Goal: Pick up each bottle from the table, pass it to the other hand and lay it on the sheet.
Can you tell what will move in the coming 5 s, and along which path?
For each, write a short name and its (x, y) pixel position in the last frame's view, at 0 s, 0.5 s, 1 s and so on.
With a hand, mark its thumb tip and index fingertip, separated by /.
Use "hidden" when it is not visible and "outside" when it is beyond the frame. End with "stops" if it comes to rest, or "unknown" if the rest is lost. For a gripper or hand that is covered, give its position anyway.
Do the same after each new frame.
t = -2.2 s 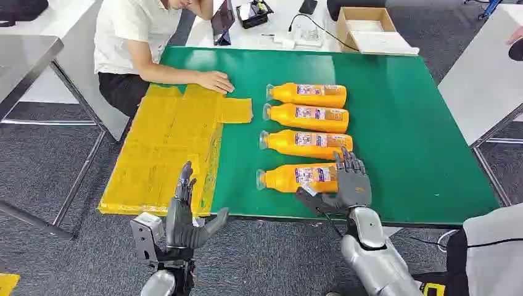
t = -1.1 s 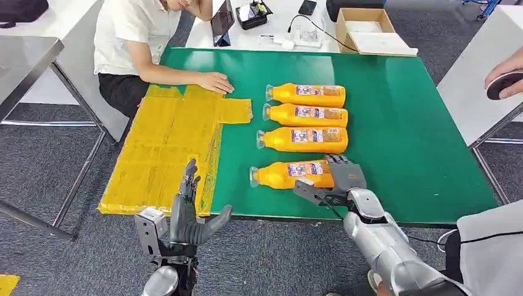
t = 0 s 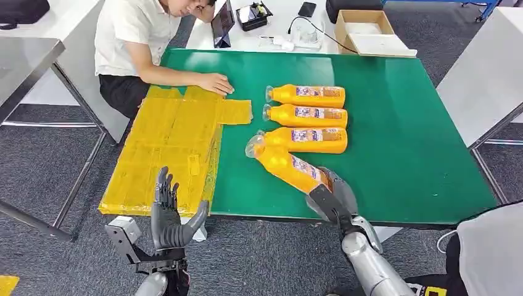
orange detergent bottle: (292, 169) (274, 177) (224, 195) (213, 195) (202, 195) (179, 174) (156, 153) (162, 157) (167, 160) (169, 162) (163, 163)
orange detergent bottle: (305, 139) (305, 139) (305, 139) (305, 139) (305, 139) (305, 139) (305, 139) (306, 140) (307, 141) (313, 158) (318, 175)
left robot hand: (205, 202)/(164, 168) (208, 210)/(168, 179) (233, 215)/(196, 182) (228, 211)/(196, 177) (222, 207)/(196, 172) (193, 188)/(176, 152) (163, 170)/(155, 133) (172, 175)/(166, 135) (181, 179)/(177, 137) (186, 178)/(180, 135) (183, 175)/(166, 132)
right robot hand: (308, 200)/(321, 168) (288, 210)/(303, 177) (245, 224)/(255, 185) (234, 226)/(245, 187) (223, 227)/(235, 189) (249, 227)/(262, 180) (275, 226)/(289, 172) (271, 224)/(278, 170) (268, 222)/(267, 168) (266, 222)/(262, 168) (267, 220)/(270, 168)
human hand of person in white shirt on the left: (226, 78)/(234, 90) (226, 77)/(234, 89) (226, 76)/(234, 88) (226, 76)/(234, 88) (226, 76)/(234, 88) (226, 75)/(233, 87) (226, 74)/(233, 86) (244, 98)/(249, 111) (262, 122)/(264, 136) (271, 146)/(274, 159) (255, 155)/(258, 170)
human hand of person in white shirt on the right: outside outside outside outside (177, 4)/(173, 0) (188, 5)/(182, 0) (199, 7)/(191, 0) outside outside outside outside

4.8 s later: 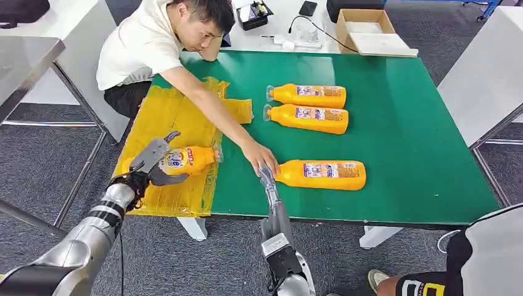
orange detergent bottle: (169, 162) (155, 165) (152, 151) (188, 88) (190, 81) stops
orange detergent bottle: (318, 174) (318, 175) (318, 176) (318, 175) (316, 173) (315, 172) (304, 174) (280, 177) (254, 171) (234, 170) (217, 184)
left robot hand: (187, 176)/(178, 132) (176, 175)/(148, 131) (172, 179)/(130, 133) (179, 188)/(139, 137) (183, 190)/(145, 138) (187, 191)/(150, 139) (195, 189)/(160, 136) (216, 202)/(190, 151) (237, 219)/(223, 172) (242, 216)/(222, 172) (237, 206)/(213, 159)
right robot hand: (265, 222)/(261, 169) (270, 215)/(282, 167) (287, 202)/(308, 158) (296, 187)/(325, 148) (307, 180)/(339, 152) (318, 181)/(345, 155) (319, 194)/(332, 166) (292, 207)/(304, 172) (263, 207)/(276, 168) (245, 207)/(258, 168) (232, 219)/(242, 178)
human hand of person in white shirt on the left: (274, 161)/(277, 173) (226, 147)/(229, 165) (201, 128)/(205, 143) (227, 81)/(233, 95) (228, 85)/(231, 100) (223, 109)/(221, 118) stops
human hand of person in white shirt on the right: outside outside outside (182, 10)/(173, 2) (187, 16)/(171, 8) (186, 14)/(176, 7) (183, 11)/(175, 3) (187, 11)/(177, 3) (199, 8)/(190, 1) outside outside

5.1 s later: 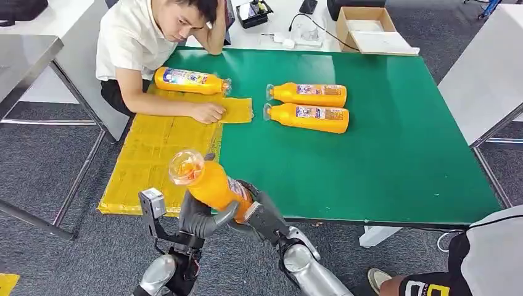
orange detergent bottle: (214, 187) (204, 187) (205, 189) (198, 188) (186, 182) (179, 178) (172, 173) (168, 169) stops
orange detergent bottle: (308, 118) (308, 118) (308, 118) (308, 118) (308, 118) (308, 118) (308, 118) (309, 121) (311, 129) (308, 166) (306, 175)
left robot hand: (235, 204)/(211, 155) (225, 196)/(205, 152) (222, 202)/(213, 167) (214, 203)/(207, 169) (201, 201)/(180, 163) (199, 191)/(181, 158) (197, 182)/(181, 154) (200, 177)/(185, 147) (211, 182)/(195, 137) (191, 160)/(142, 120) (169, 151)/(102, 118)
right robot hand: (230, 222)/(239, 181) (226, 224)/(235, 181) (225, 231)/(234, 176) (240, 228)/(250, 180) (301, 216)/(317, 177) (303, 214)/(317, 173) (305, 212)/(317, 170) (307, 212)/(319, 169) (310, 213)/(323, 174) (306, 207)/(333, 166) (310, 188)/(343, 151)
human hand of person in white shirt on the left: (224, 108)/(221, 117) (224, 108)/(221, 117) (224, 108)/(222, 117) (225, 109)/(222, 117) (224, 108)/(221, 117) (223, 108)/(221, 117) (223, 107)/(220, 117) (235, 110)/(233, 121) (268, 117)/(264, 130) (273, 147)/(270, 161) (225, 155)/(219, 174)
bystander's human hand: outside outside outside outside (503, 116)/(482, 136) outside outside outside outside (520, 59)/(504, 41) (509, 70)/(491, 54)

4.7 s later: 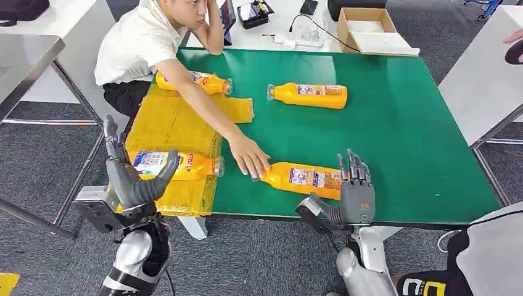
orange detergent bottle: (172, 166) (169, 166) (175, 143) (181, 119) (182, 118) (183, 116) stops
orange detergent bottle: (306, 180) (306, 172) (304, 172) (302, 172) (298, 169) (295, 166) (271, 177) (246, 187) (225, 194) (220, 187) (214, 181)
left robot hand: (174, 152)/(110, 117) (166, 150)/(96, 119) (179, 151)/(117, 115) (192, 151)/(137, 111) (199, 152)/(148, 112) (207, 154)/(159, 112) (222, 176)/(183, 130) (237, 198)/(207, 148) (248, 214)/(225, 163) (242, 203)/(222, 162) (236, 192)/(219, 161)
right robot hand: (311, 196)/(340, 155) (310, 183)/(346, 148) (304, 179)/(337, 150) (299, 176)/(329, 152) (304, 178)/(329, 156) (310, 180)/(328, 159) (288, 197)/(303, 168) (265, 214)/(277, 176) (247, 229)/(255, 183) (243, 233)/(253, 185) (240, 236)/(251, 187)
human hand of person in white shirt on the left: (269, 157)/(268, 170) (195, 154)/(187, 176) (199, 132)/(192, 151) (203, 110)/(196, 126) (205, 108)/(198, 124) (207, 106)/(200, 123) stops
bystander's human hand: (520, 59)/(504, 41) (502, 78)/(482, 63) (492, 81)/(477, 65) (482, 85)/(472, 67) (501, 79)/(493, 65) (519, 73)/(513, 62) outside outside outside outside outside

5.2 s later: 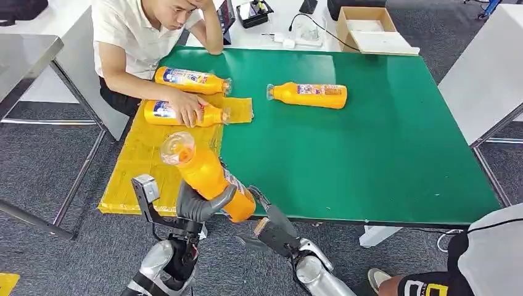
orange detergent bottle: (185, 114) (185, 114) (185, 114) (185, 113) (187, 109) (190, 101) stops
orange detergent bottle: (212, 178) (194, 165) (180, 158) (177, 165) (195, 165) (195, 166) (195, 166) (195, 166) (192, 159) (184, 141) (177, 124)
orange detergent bottle: (308, 95) (308, 95) (308, 95) (308, 95) (308, 95) (308, 95) (310, 115) (308, 156) (304, 171) stops
left robot hand: (234, 187)/(217, 160) (218, 179)/(194, 151) (203, 176)/(189, 138) (202, 178)/(194, 145) (205, 192)/(221, 143) (206, 187)/(205, 139) (200, 183)/(168, 139) (207, 208)/(170, 155) (216, 214)/(180, 158) (223, 217)/(190, 159) (230, 219)/(200, 160)
right robot hand: (239, 238)/(250, 187) (241, 234)/(238, 190) (234, 233)/(220, 191) (225, 235)/(207, 191) (228, 238)/(199, 192) (232, 237)/(214, 190) (264, 225)/(278, 171) (296, 210)/(327, 163) (309, 198)/(333, 157) (308, 191)/(335, 156) (306, 185)/(338, 154)
human hand of person in white shirt on the left: (209, 105)/(202, 121) (209, 105)/(202, 121) (209, 105)/(202, 121) (209, 104)/(202, 120) (214, 98)/(208, 112) (244, 79)/(243, 95) (279, 104)/(276, 121) (270, 143)/(267, 161) (239, 148)/(240, 167) (200, 151)/(198, 166) (160, 153)/(156, 165)
human hand of person in white shirt on the right: (199, 7)/(189, 1) (202, 7)/(195, 0) outside (213, 8)/(208, 0) outside outside outside outside outside outside (210, 11)/(197, 2)
bystander's human hand: outside outside (452, 130)/(441, 146) (481, 115)/(467, 132) (502, 110)/(487, 129) outside outside outside outside outside (507, 78)/(489, 61)

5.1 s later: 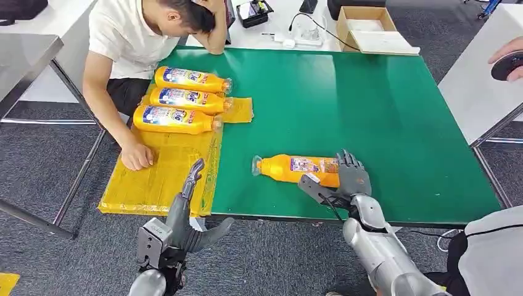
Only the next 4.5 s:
orange detergent bottle: (305, 170) (304, 170) (303, 169) (297, 167) (282, 164) (253, 173) (231, 181) (212, 188) (210, 185) (204, 177)
left robot hand: (231, 220)/(202, 160) (231, 215)/(201, 156) (233, 211)/(203, 152) (234, 208)/(205, 153) (221, 206)/(194, 167) (229, 210)/(203, 171) (229, 208)/(207, 167) (225, 204)/(207, 161) (226, 199)/(210, 162) (222, 191)/(203, 161)
right robot hand: (306, 183)/(338, 154) (306, 183)/(335, 155) (307, 182)/(331, 156) (307, 184)/(326, 159) (296, 195)/(312, 164) (269, 209)/(283, 175) (249, 217)/(262, 179) (233, 222)/(244, 182) (225, 232)/(238, 182) (225, 241)/(240, 183)
human hand of person in white shirt on the left: (152, 154)/(148, 165) (153, 154)/(148, 166) (153, 155)/(149, 166) (154, 155)/(150, 167) (154, 155)/(150, 166) (150, 150)/(146, 161) (147, 147)/(142, 157) (145, 144)/(139, 154) stops
human hand of person in white shirt on the right: (210, 11)/(197, 2) (200, 13)/(186, 2) (193, 14)/(178, 2) (192, 14)/(176, 2) (195, 13)/(181, 2) (198, 12)/(186, 2) (197, 14)/(185, 4) (194, 17)/(183, 7) (194, 15)/(183, 5) (196, 13)/(186, 3)
bystander's human hand: (507, 78)/(489, 61) (490, 93)/(475, 77) (491, 94)/(481, 80) (516, 77)/(510, 67) outside outside outside outside outside outside

